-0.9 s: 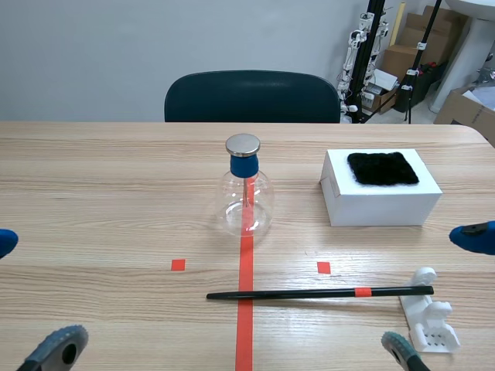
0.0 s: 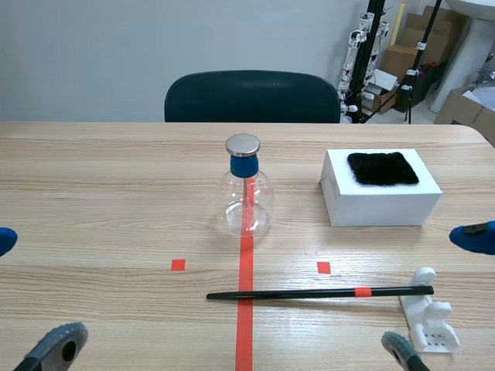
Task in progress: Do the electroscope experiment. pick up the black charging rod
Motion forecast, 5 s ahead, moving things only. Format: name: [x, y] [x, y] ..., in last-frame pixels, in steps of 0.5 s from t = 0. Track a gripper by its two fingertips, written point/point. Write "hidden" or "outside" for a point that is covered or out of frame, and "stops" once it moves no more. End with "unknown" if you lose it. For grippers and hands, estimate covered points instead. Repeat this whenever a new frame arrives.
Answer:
black charging rod with red tape: [320, 293] [320, 293] [320, 293] [320, 293] [320, 293] [320, 293] [320, 293] [321, 296] [321, 303] [324, 302] [339, 273]
robot's left gripper: [11, 230]/[76, 314] [11, 230]/[76, 314] [11, 230]/[76, 314] [14, 212]/[81, 293] outside/[67, 260] outside/[27, 239] [32, 204]/[71, 261] [44, 220]/[79, 275] [51, 226]/[86, 278] [49, 231]/[86, 282] [48, 226]/[85, 276]
robot's right gripper: [398, 330]/[460, 238] outside/[457, 267] [417, 311]/[431, 219] [389, 334]/[380, 251] [396, 331]/[381, 256] [378, 339]/[364, 268] [371, 344]/[358, 272] [369, 324]/[362, 288] [367, 310]/[365, 301] [365, 300]/[364, 292] [379, 294]/[377, 286]

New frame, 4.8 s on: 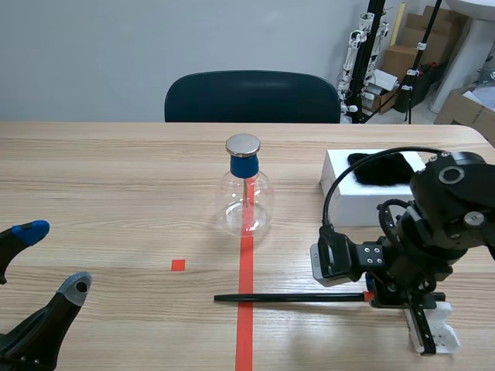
black charging rod with red tape: [329, 298] [352, 237] [375, 177] [382, 161] [364, 213] [358, 237] [363, 231] [362, 231] [362, 231] [361, 231] [357, 231]
robot's right gripper: [373, 300]/[372, 292] [388, 287]/[386, 278] [421, 229]/[421, 218] [449, 185]/[457, 174] [438, 249]/[446, 238] [443, 250]/[451, 238] [443, 248]/[451, 237] [443, 248]/[451, 237] [442, 248]/[450, 237] stops

